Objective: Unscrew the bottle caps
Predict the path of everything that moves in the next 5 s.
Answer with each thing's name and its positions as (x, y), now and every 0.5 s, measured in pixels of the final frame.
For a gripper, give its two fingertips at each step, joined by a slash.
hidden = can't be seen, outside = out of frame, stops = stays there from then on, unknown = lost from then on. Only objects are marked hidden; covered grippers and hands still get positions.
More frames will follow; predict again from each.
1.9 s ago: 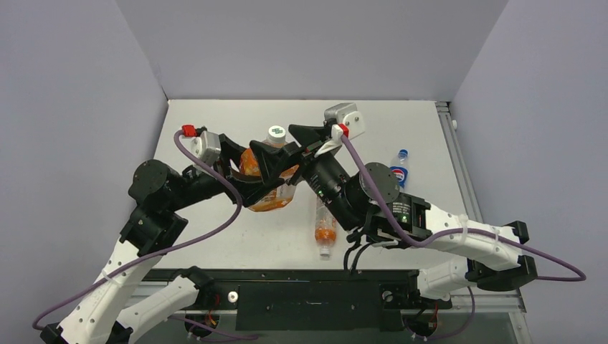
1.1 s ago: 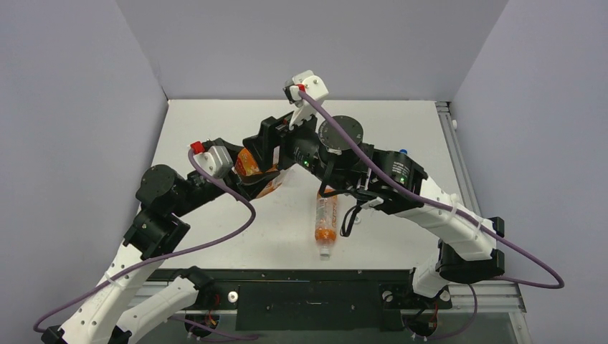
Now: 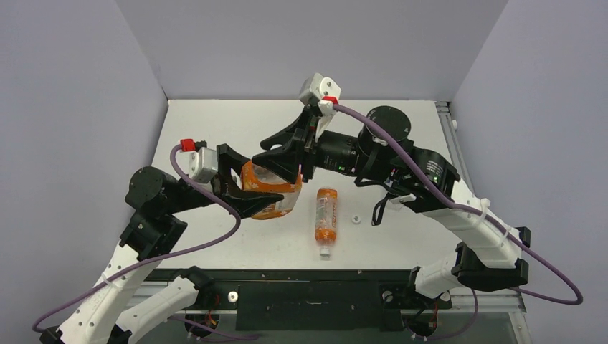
large orange-labelled bottle: (272, 185) (271, 194) (266, 173) (262, 164) (263, 176) (266, 193) (267, 183) (267, 167) (265, 164) (265, 164) (267, 172)
white cap with green logo: (275, 149) (273, 161) (270, 136) (268, 125) (269, 136) (270, 151) (271, 140) (271, 122) (270, 120) (270, 120) (271, 128)
robot's left gripper: (280, 172)/(283, 190) (282, 189)/(281, 207) (271, 156)/(279, 171) (266, 149)/(276, 163) (266, 149)/(276, 163) (278, 174)/(279, 192) (279, 179)/(279, 197) (272, 150)/(279, 165) (270, 146)/(278, 161) (270, 146)/(278, 161) (275, 157)/(280, 172)
robot's right gripper: (254, 156)/(258, 148) (251, 177)/(254, 154) (249, 124)/(277, 109) (254, 125)/(268, 120) (252, 125)/(259, 121) (246, 157)/(247, 149) (252, 176)/(251, 152) (260, 111)/(289, 96) (255, 116)/(268, 110) (254, 115)/(261, 112) (254, 131)/(258, 124)

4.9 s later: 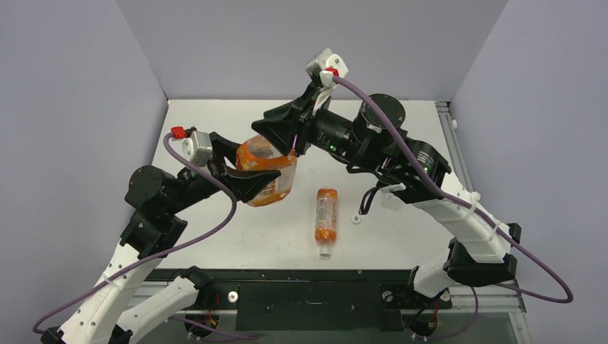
large orange-labelled bottle: (267, 169) (266, 197) (265, 183) (265, 174) (267, 174) (264, 192) (262, 182) (261, 172) (261, 165) (263, 168) (264, 172)
white cap with green logo: (271, 124) (272, 157) (270, 145) (268, 131) (270, 130) (269, 152) (268, 143) (267, 134) (267, 125) (267, 126) (268, 130)
robot's left gripper: (273, 152)/(280, 167) (276, 188)/(273, 208) (274, 170)/(275, 189) (272, 158)/(277, 175) (274, 155)/(279, 172) (274, 183)/(272, 204) (272, 186)/(269, 207) (270, 155)/(276, 172) (269, 149)/(276, 165) (268, 148)/(276, 164) (275, 182)/(274, 202)
robot's right gripper: (253, 125)/(259, 120) (256, 177)/(253, 166) (244, 163)/(262, 129) (247, 129)/(264, 116) (251, 124)/(258, 118) (249, 172)/(247, 162) (253, 167)/(248, 131) (254, 136)/(282, 112) (254, 127)/(262, 121) (251, 127)/(259, 121) (248, 175)/(246, 164)

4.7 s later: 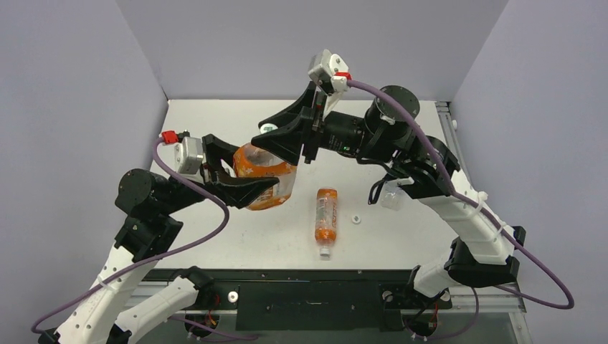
large orange-labelled bottle: (265, 172) (264, 172) (262, 171) (262, 169) (263, 169) (265, 168) (265, 168) (263, 169) (263, 170) (263, 181) (262, 197)
white cap with green logo: (269, 130) (268, 131) (267, 131) (266, 127) (267, 125) (268, 125) (268, 125) (267, 125) (267, 126) (266, 139) (266, 159)
robot's left gripper: (273, 158)/(278, 175) (276, 193)/(273, 214) (274, 170)/(277, 190) (270, 153)/(276, 169) (270, 152)/(277, 169) (272, 152)/(278, 168) (272, 152)/(278, 168) (271, 152)/(277, 168) (271, 153)/(277, 169) (274, 160)/(278, 177) (273, 193)/(268, 215)
robot's right gripper: (252, 140)/(255, 132) (252, 190)/(246, 180) (256, 155)/(272, 121) (254, 125)/(271, 112) (250, 122)/(270, 108) (249, 126)/(262, 115) (246, 128)/(253, 122) (245, 129)/(257, 118) (246, 129)/(255, 119) (251, 133)/(255, 126) (249, 184)/(245, 173)

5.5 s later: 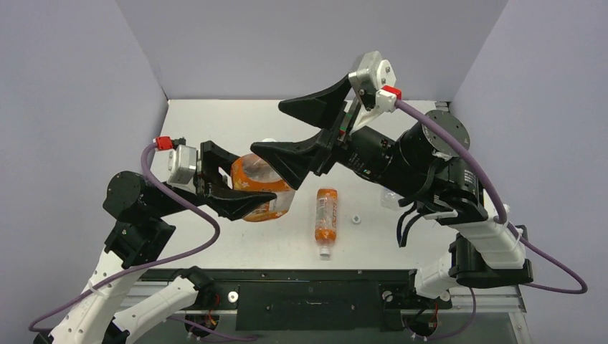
large orange-labelled bottle: (263, 183) (264, 173) (265, 175) (266, 195) (262, 195) (261, 172) (259, 164) (265, 174) (268, 193) (266, 198) (268, 178)
white cap with green logo: (269, 145) (267, 130) (267, 130) (269, 153) (269, 159) (268, 137) (267, 127) (271, 135) (273, 156) (272, 162) (271, 139)
robot's left gripper: (274, 169)/(276, 189) (270, 155)/(276, 173) (271, 155)/(277, 172) (276, 188)/(273, 208) (274, 187)/(272, 208) (270, 151)/(277, 168) (268, 148)/(276, 164) (268, 151)/(276, 167) (276, 194)/(273, 214) (279, 189)/(278, 208) (276, 163)/(280, 181)
robot's right gripper: (252, 142)/(275, 109) (247, 124)/(260, 114) (247, 124)/(254, 118) (246, 178)/(243, 167) (248, 169)/(248, 133) (251, 136)/(276, 116) (252, 131)/(262, 123) (250, 130)/(257, 123) (256, 185)/(253, 174) (260, 170)/(263, 136) (243, 135)/(265, 116)

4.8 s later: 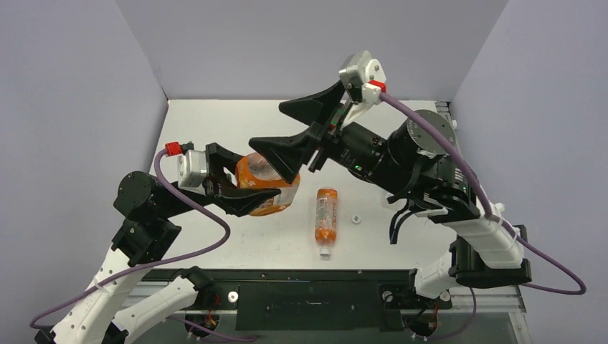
large orange-labelled bottle: (268, 180) (269, 175) (270, 190) (272, 202) (269, 193) (270, 184) (271, 183) (270, 202) (268, 212) (269, 195) (270, 179)
white cap with green logo: (272, 142) (271, 133) (275, 150) (279, 163) (273, 157) (272, 139) (273, 138) (276, 161) (275, 175) (275, 155) (275, 136)
robot's left gripper: (277, 167)/(280, 185) (276, 161)/(281, 177) (281, 168)/(284, 185) (283, 194)/(279, 212) (279, 178)/(279, 197) (278, 170)/(281, 187) (279, 167)/(282, 183) (281, 195)/(277, 214) (281, 201)/(276, 220) (279, 165)/(282, 182) (277, 158)/(282, 174)
robot's right gripper: (251, 139)/(275, 110) (249, 132)/(256, 126) (250, 140)/(254, 133) (255, 179)/(251, 170) (253, 148)/(273, 113) (246, 137)/(262, 122) (251, 131)/(257, 125) (253, 178)/(250, 168) (255, 176)/(253, 137) (257, 135)/(282, 111) (258, 130)/(269, 121)

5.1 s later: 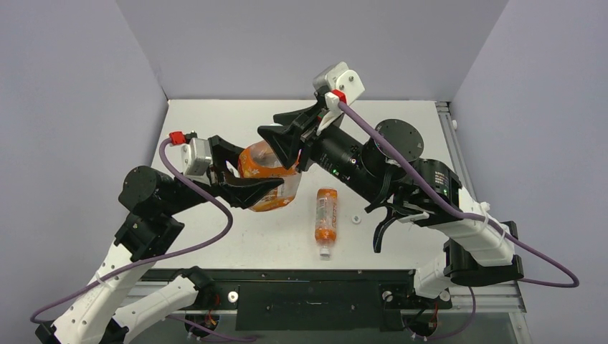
large orange-labelled bottle: (270, 174) (273, 179) (275, 201) (273, 203) (272, 175) (268, 168) (268, 166) (268, 169) (271, 192) (273, 209) (272, 210)
white cap with green logo: (275, 130) (278, 135) (284, 160) (283, 172) (278, 135) (273, 124) (273, 122) (276, 120) (293, 110) (304, 103) hidden
robot's left gripper: (278, 159)/(282, 175) (281, 167)/(284, 183) (286, 192)/(283, 210) (284, 194)/(281, 213) (279, 161)/(284, 177) (274, 153)/(281, 167) (274, 151)/(281, 166) (275, 153)/(282, 168) (286, 195)/(283, 213) (282, 200)/(279, 219) (281, 200)/(284, 215)
robot's right gripper: (260, 128)/(268, 122) (264, 136)/(268, 128) (274, 166)/(272, 157) (259, 157)/(272, 124) (263, 127)/(289, 109) (258, 122)/(272, 115) (254, 125)/(269, 116) (260, 122)/(267, 117) (270, 151)/(269, 141) (315, 105)/(320, 101) (339, 166)/(345, 166)

